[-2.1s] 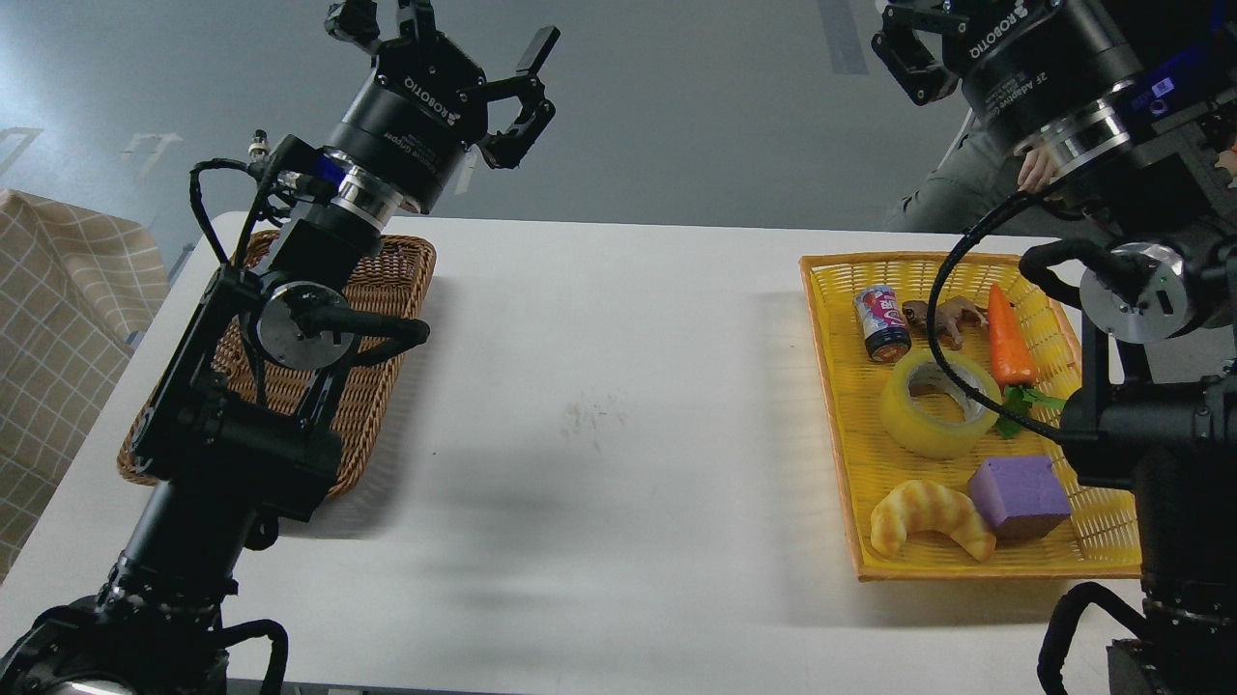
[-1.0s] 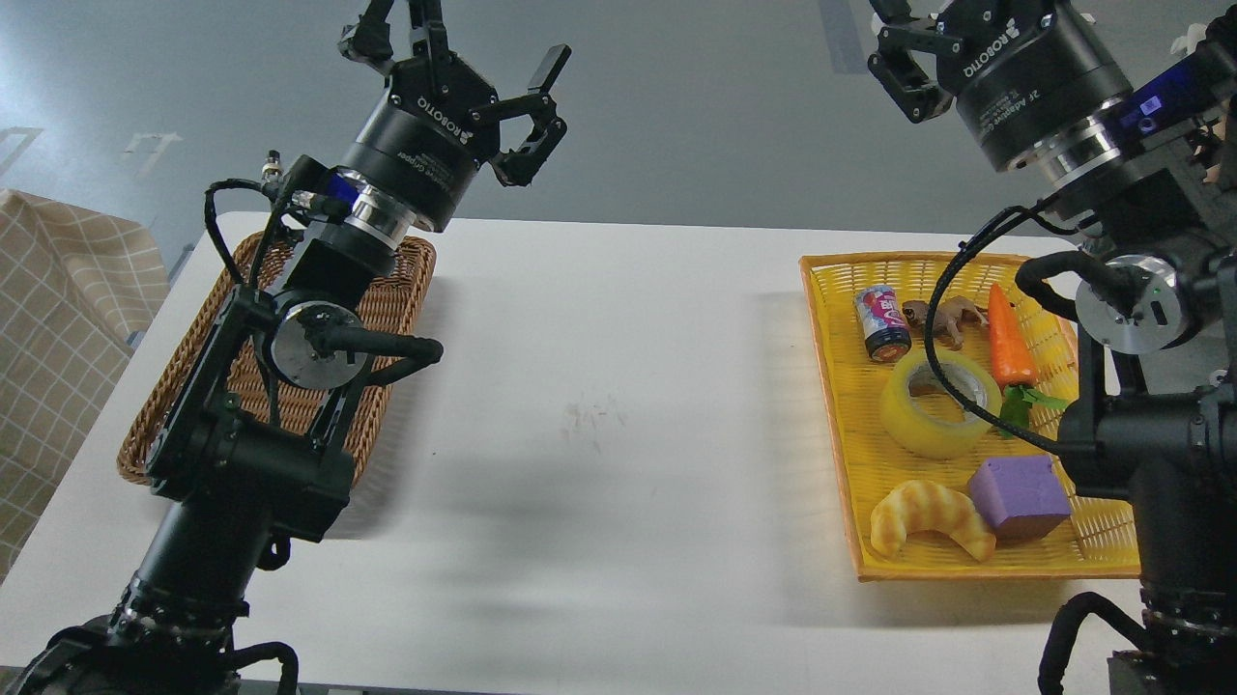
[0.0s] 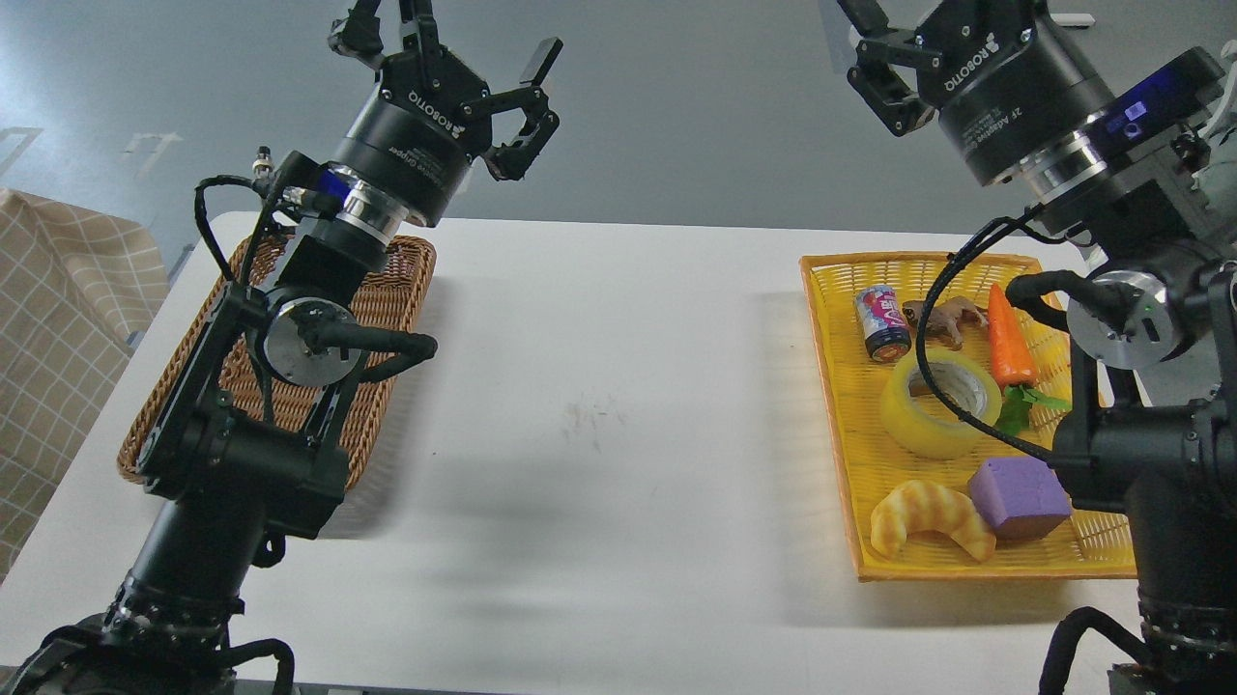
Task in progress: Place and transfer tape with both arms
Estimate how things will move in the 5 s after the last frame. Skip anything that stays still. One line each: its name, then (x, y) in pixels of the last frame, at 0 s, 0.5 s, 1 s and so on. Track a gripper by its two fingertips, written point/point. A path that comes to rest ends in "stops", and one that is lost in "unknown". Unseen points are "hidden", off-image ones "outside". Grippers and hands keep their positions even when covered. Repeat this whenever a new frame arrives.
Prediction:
robot's left gripper: outside/(546, 35) outside/(536, 30) outside/(535, 17) outside/(512, 23) outside/(506, 31) outside/(493, 40) outside/(495, 47) outside/(489, 59) outside/(487, 69) outside/(482, 71) outside/(479, 78)
robot's right gripper: outside outside outside outside (1133, 32)/(1141, 107) (1167, 191)/(1191, 248) outside (1219, 286)/outside (1061, 302)/(1135, 305) (1000, 338)/(1067, 342) (968, 362)/(1030, 364)

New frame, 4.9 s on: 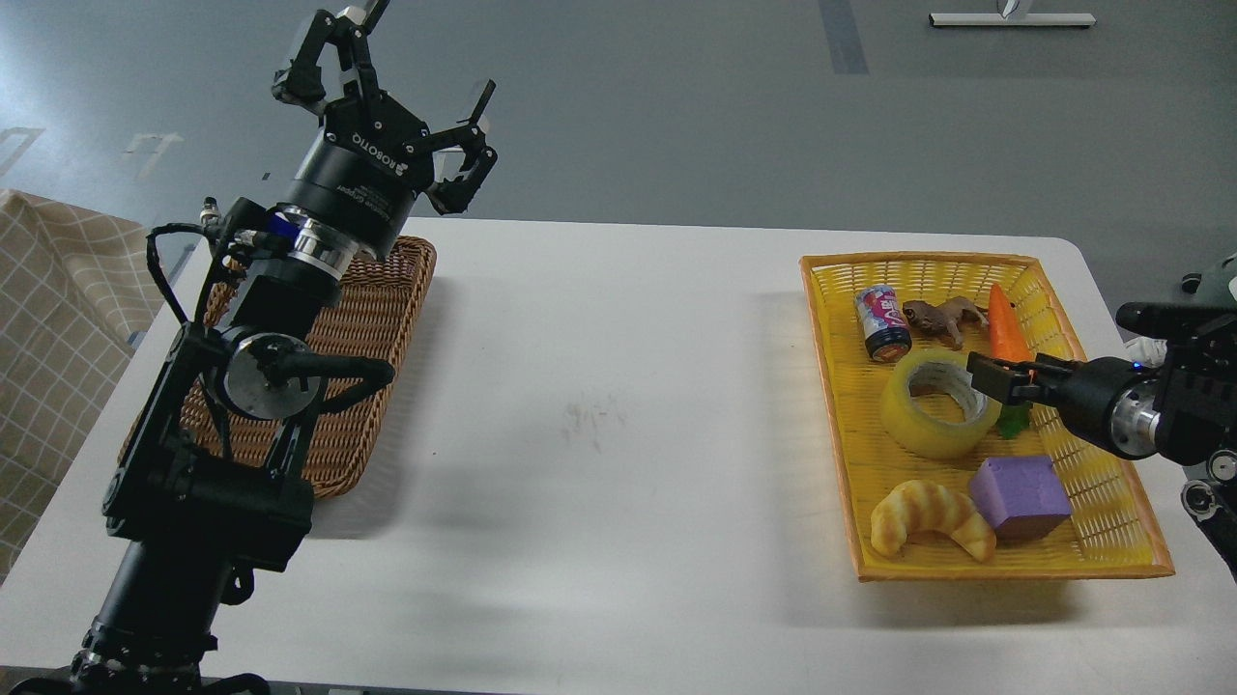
yellow tape roll: (941, 404) (941, 404) (941, 404) (941, 404) (938, 402) (934, 319) (929, 229) (769, 192) (637, 274) (635, 353) (634, 403)
robot's left gripper: outside/(479, 77) (380, 6)/(473, 89) (380, 16)/(472, 97) (377, 15)/(469, 97) (379, 15)/(471, 96) (378, 15)/(470, 96) (379, 18)/(471, 99) (381, 16)/(473, 97) (376, 16)/(468, 97) (365, 13)/(459, 93) (354, 11)/(450, 92)
robot's right gripper: (969, 359)/(1031, 361) (963, 380)/(1024, 384) (961, 383)/(1008, 387) (958, 387)/(996, 391) (962, 385)/(984, 387) (962, 377)/(980, 379) (989, 260)/(1008, 262) (822, 148)/(840, 147) (661, 260)/(678, 257) (667, 334)/(683, 330) (654, 361)/(672, 357)

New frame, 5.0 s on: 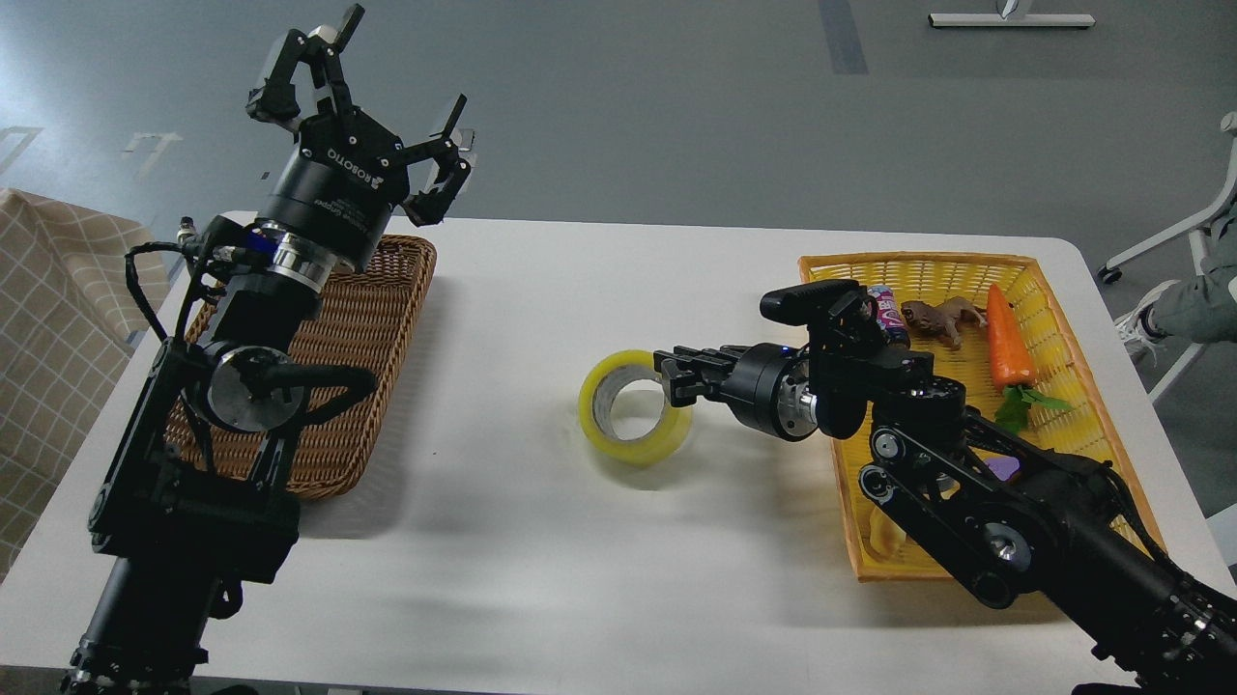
robot's left gripper: (354, 11)/(450, 92) (355, 10)/(450, 91) outside/(426, 82) outside/(374, 24) outside/(397, 9) (471, 9)/(459, 62) (634, 245)/(569, 221) (652, 319)/(590, 281) (669, 372)/(611, 332) (646, 388)/(591, 349) (636, 395)/(594, 364)
robot's right gripper: (653, 362)/(673, 358) (633, 358)/(697, 346) (715, 145)/(780, 162) outside/(844, 1) outside outside outside outside outside outside/(923, 2) outside/(927, 13)

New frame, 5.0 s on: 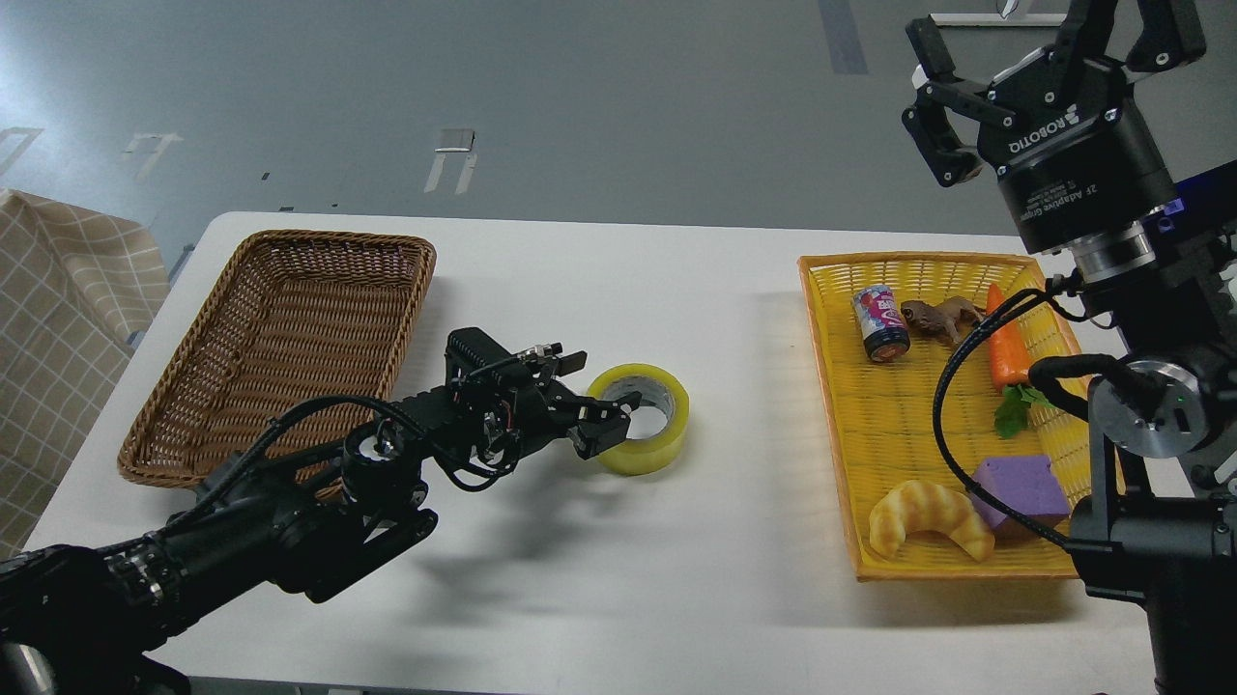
yellow tape roll: (636, 417) (636, 417) (636, 415) (642, 400) (623, 320) (531, 265) (412, 249) (325, 278) (287, 316) (284, 336) (300, 345)
robot's left gripper: (636, 394)/(595, 364) (635, 402)/(599, 376) (625, 383)/(617, 378) (623, 366)/(617, 363) (602, 278)/(596, 275) (500, 226)/(494, 223) (373, 200)/(366, 197) (288, 254)/(280, 251) (257, 302)/(245, 299) (257, 314)/(236, 308) (284, 319)/(218, 304)
robot's right gripper: outside/(927, 13) outside/(924, 39) outside/(927, 58) outside/(929, 62) outside/(929, 62) outside/(930, 58) outside/(929, 71) outside/(925, 81) outside/(922, 92) stops

